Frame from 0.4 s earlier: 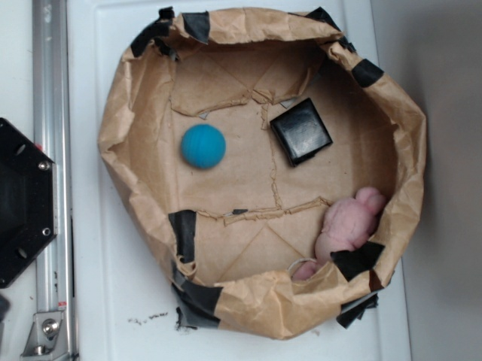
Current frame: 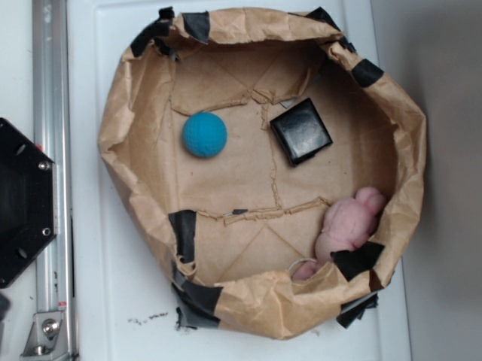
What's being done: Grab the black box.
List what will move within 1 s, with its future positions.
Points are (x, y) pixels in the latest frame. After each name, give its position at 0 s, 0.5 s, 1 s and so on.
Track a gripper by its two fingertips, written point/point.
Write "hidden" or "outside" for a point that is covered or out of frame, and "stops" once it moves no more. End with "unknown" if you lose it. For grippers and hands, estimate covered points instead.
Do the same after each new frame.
blue ball: (204, 135) (195, 150) (200, 146)
black robot gripper: outside (158, 197)/(169, 109) (250, 176)/(253, 91)

